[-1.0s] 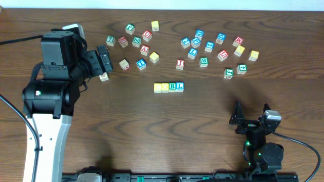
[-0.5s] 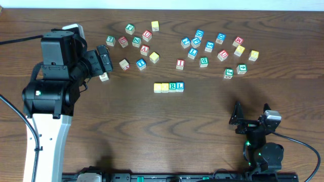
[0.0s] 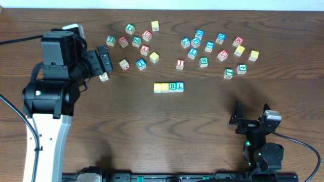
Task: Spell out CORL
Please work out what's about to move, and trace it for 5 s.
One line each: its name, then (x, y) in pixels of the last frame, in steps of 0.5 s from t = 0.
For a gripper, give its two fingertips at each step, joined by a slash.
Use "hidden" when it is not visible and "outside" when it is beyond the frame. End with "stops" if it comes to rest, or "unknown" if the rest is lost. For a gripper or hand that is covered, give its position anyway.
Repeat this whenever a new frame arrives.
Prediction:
robot's left gripper: (76, 58)/(106, 52) (75, 65)/(104, 58) (66, 78)/(96, 72) (72, 97)/(101, 94) (77, 104)/(105, 102) stops

